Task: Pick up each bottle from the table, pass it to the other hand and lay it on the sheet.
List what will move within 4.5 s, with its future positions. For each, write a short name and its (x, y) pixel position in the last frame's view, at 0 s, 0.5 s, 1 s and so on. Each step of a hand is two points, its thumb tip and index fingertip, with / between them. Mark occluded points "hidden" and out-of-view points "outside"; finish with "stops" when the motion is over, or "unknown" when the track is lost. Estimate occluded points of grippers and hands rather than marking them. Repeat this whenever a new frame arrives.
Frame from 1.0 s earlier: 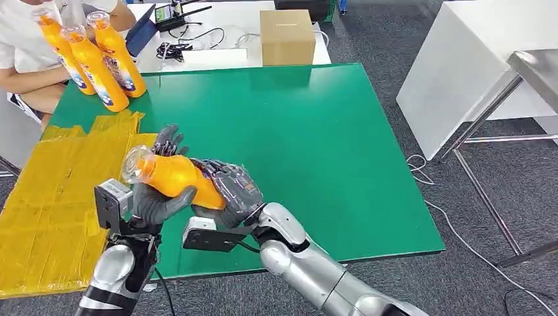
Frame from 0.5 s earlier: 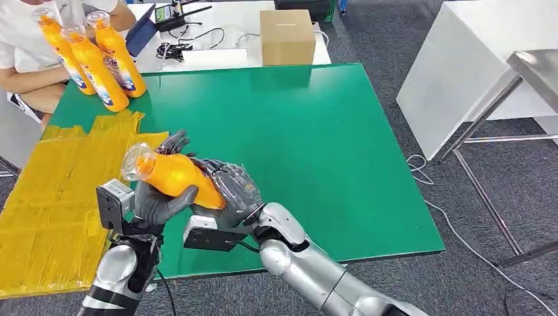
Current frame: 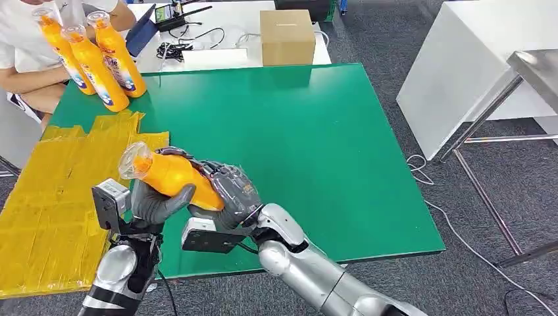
orange juice bottle: (173, 178) (173, 178) (168, 176) (153, 168) (135, 161) (116, 155) (100, 153) (97, 169) (99, 175) (107, 167)
left robot hand: (191, 187)/(175, 150) (188, 185)/(174, 150) (176, 177)/(161, 150) (165, 170)/(146, 144) (151, 165)/(139, 139) (137, 162)/(137, 136) (124, 163)/(135, 136) (121, 175)/(134, 148) (119, 181)/(131, 153) (119, 183)/(130, 155)
right robot hand: (188, 207)/(179, 160) (188, 205)/(182, 155) (190, 202)/(201, 132) (201, 194)/(223, 123) (230, 191)/(262, 122) (271, 192)/(313, 125) (304, 193)/(354, 128) (306, 196)/(354, 131) (301, 200)/(344, 133) (298, 198)/(340, 135)

